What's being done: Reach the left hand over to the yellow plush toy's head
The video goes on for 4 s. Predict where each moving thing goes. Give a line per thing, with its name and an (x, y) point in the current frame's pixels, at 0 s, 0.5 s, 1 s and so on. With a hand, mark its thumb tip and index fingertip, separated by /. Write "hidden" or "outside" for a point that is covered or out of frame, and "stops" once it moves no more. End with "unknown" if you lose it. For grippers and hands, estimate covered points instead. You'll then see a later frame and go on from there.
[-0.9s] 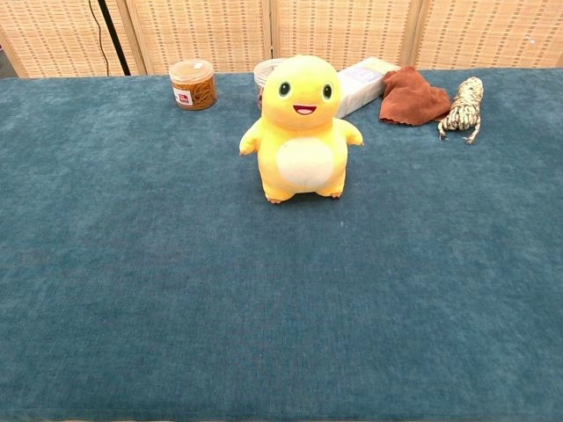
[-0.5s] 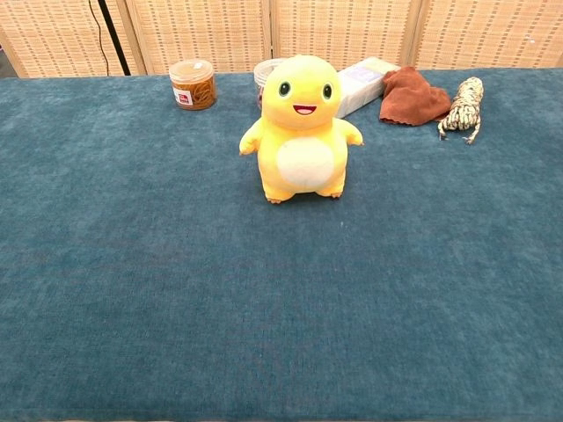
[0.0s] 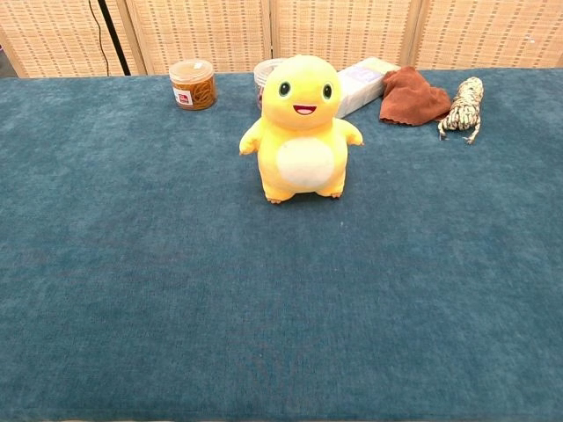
left robot hand: outside outside outside outside (354, 30)/(329, 7) (383, 73)/(359, 37) (382, 101)/(361, 62) (386, 108)/(366, 67) (393, 96)/(373, 53)

